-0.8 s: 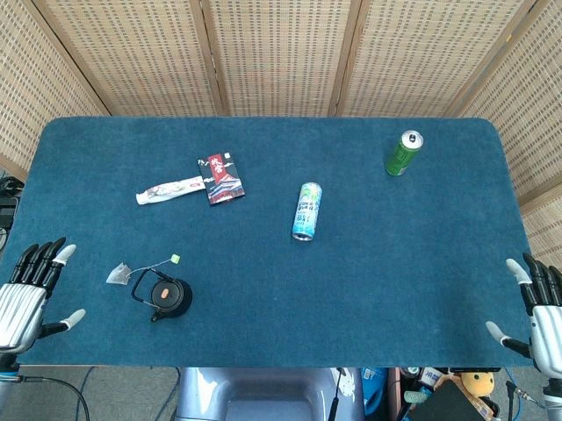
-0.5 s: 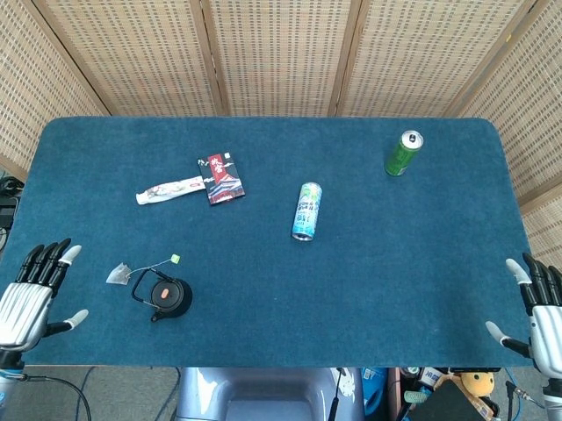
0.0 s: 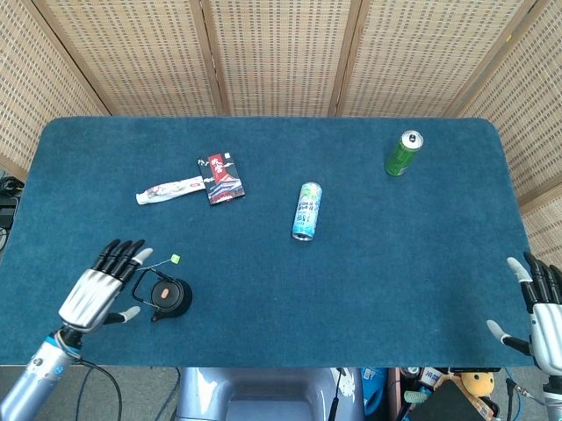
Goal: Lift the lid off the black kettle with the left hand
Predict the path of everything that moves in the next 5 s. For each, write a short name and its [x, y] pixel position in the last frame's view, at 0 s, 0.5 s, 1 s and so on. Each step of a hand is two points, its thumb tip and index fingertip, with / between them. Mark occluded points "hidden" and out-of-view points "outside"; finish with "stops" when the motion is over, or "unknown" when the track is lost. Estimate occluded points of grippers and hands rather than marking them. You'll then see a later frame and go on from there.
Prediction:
black kettle: [169, 296] [169, 296] [167, 288] [165, 274] stops
black kettle lid with brown knob: [166, 295] [166, 295] [163, 286] [161, 272] [161, 269] [161, 269] [161, 269] [161, 269] [161, 269] [155, 268] [135, 288]
left robot hand: [139, 309]/[151, 250] [165, 318]/[184, 265] [154, 303]/[167, 248] [146, 269]/[153, 213] [140, 270]/[146, 232] [147, 271]/[150, 251] [159, 273]/[161, 259] [162, 274]/[163, 262] [162, 273]/[162, 265] [156, 271]/[157, 263] [135, 292]/[136, 283]

